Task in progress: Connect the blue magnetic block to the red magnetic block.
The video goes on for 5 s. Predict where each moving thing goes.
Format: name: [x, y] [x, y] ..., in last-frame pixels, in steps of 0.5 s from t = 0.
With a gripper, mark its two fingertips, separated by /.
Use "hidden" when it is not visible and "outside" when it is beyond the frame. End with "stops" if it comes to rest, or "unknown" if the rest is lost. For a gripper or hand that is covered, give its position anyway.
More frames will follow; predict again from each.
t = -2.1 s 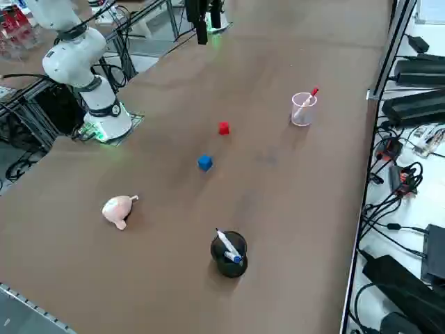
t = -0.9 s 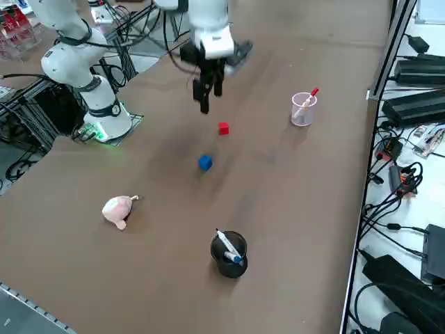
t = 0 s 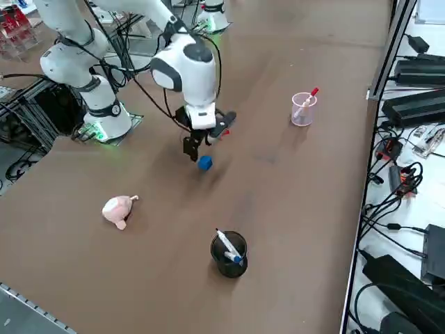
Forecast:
blue block: [205, 163] [205, 163] [205, 163] [205, 163] [212, 158] [215, 155] stops
gripper: [194, 160]/[209, 145] [195, 166]/[210, 151] [196, 170]/[211, 156] [201, 169]/[208, 161] [207, 164]/[214, 157] [212, 158]/[218, 151] [213, 159]/[218, 152] [213, 159]/[218, 152] [211, 162]/[223, 147] [218, 141]/[228, 126] [227, 125]/[232, 111]

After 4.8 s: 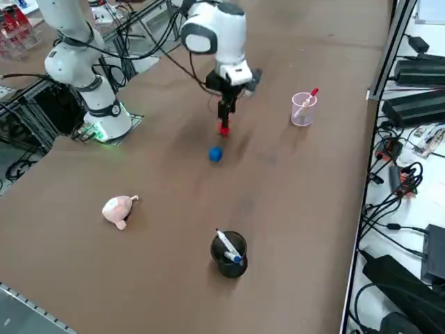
red block: [224, 128] [224, 128] [224, 128] [224, 128] [226, 126] [228, 125] [228, 129] [226, 134] [224, 140] [222, 145] [221, 147]
gripper: [225, 128]/[232, 113] [228, 128]/[230, 114] [225, 131]/[224, 117] [222, 136]/[221, 123] [222, 135]/[222, 128] [224, 131]/[229, 125] [220, 130]/[231, 129] [220, 137]/[232, 138] [221, 139]/[231, 142] [220, 144]/[230, 147] [219, 146]/[229, 149]

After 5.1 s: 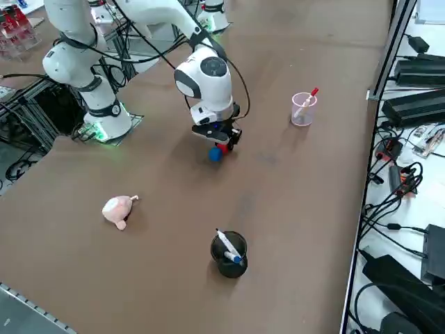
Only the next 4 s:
gripper: [219, 146]/[229, 149] [218, 146]/[229, 149] [216, 146]/[226, 150] [213, 142]/[233, 148] [220, 124]/[244, 122] [219, 112]/[242, 103] [217, 101]/[236, 86] [213, 79]/[230, 62] [204, 58]/[220, 41]

